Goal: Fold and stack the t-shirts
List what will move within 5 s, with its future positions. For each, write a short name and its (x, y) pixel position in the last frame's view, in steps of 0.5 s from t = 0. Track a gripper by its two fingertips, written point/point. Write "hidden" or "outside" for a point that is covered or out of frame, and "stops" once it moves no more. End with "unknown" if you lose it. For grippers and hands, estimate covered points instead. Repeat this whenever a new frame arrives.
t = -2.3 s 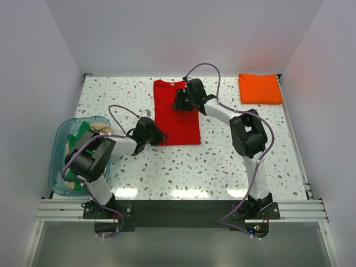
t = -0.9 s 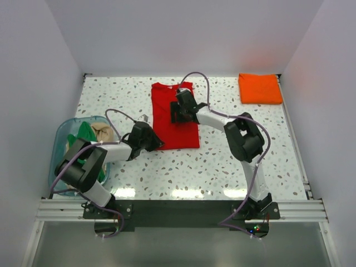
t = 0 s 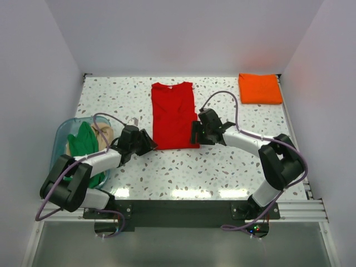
red t-shirt: (175, 116) (175, 116) (174, 119) (175, 129) (176, 138) (176, 139) (176, 139) (176, 141) (176, 140) (175, 131) (175, 125)
robot's left gripper: (151, 148)/(156, 145) (152, 147)/(157, 144) (156, 146)/(156, 146) (156, 160)/(156, 160) (154, 171)/(156, 171) (150, 173)/(154, 171) (153, 173)/(155, 172) (154, 176)/(154, 176) (157, 165)/(157, 165) (156, 134)/(156, 134) (152, 108)/(152, 108)
robot's right gripper: (191, 142)/(202, 142) (192, 143)/(201, 145) (195, 145)/(197, 145) (202, 157)/(202, 157) (205, 167)/(211, 169) (200, 171)/(206, 173) (198, 172)/(201, 173) (201, 174)/(201, 174) (204, 167)/(204, 167) (200, 131)/(200, 131) (191, 100)/(191, 100)

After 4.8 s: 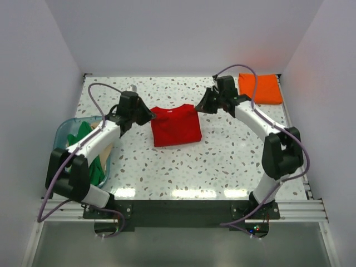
red t-shirt: (176, 126) (174, 123) (173, 120) (172, 118) (173, 117) (173, 117) (173, 117) (173, 117) (174, 117) (184, 113) (209, 100)
robot's left gripper: (155, 116)/(155, 116) (151, 104)/(151, 104) (144, 96)/(147, 94) (159, 105)/(159, 105) (153, 104)/(153, 104) (154, 95)/(156, 94) (177, 122)/(178, 122) (178, 123)/(179, 123) (177, 123)/(178, 123) (163, 120)/(164, 120) (152, 132)/(153, 133)
robot's right gripper: (196, 110)/(196, 110) (188, 98)/(188, 98) (194, 96)/(201, 100) (172, 106)/(179, 108) (181, 107)/(186, 110) (194, 99)/(201, 103) (192, 107)/(201, 110) (186, 110)/(197, 112) (188, 113)/(189, 113) (198, 110)/(198, 110) (227, 82)/(228, 82)

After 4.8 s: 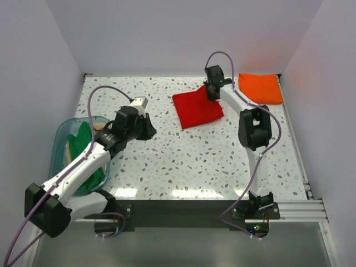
red t-shirt: (198, 107) (226, 88) (237, 82) (246, 79) (251, 78) (255, 77) (258, 82) stops
robot's left gripper: (154, 131)/(156, 131) (149, 138)/(151, 138) (149, 139)/(150, 140) (149, 140)/(151, 140) (149, 140)/(151, 140) (149, 141)/(151, 142) (149, 141)/(151, 142) (149, 141)/(151, 141) (147, 140)/(149, 140) (143, 138)/(146, 138) (141, 136)/(143, 136)
robot's right gripper: (213, 98)/(213, 98) (240, 73)/(241, 73) (250, 68)/(250, 68) (258, 69)/(258, 69) (263, 57)/(263, 57) (263, 62)/(264, 62) (265, 73)/(281, 71) (263, 78)/(280, 76) (234, 81)/(253, 81) (225, 116)/(244, 118) (223, 132)/(241, 133)

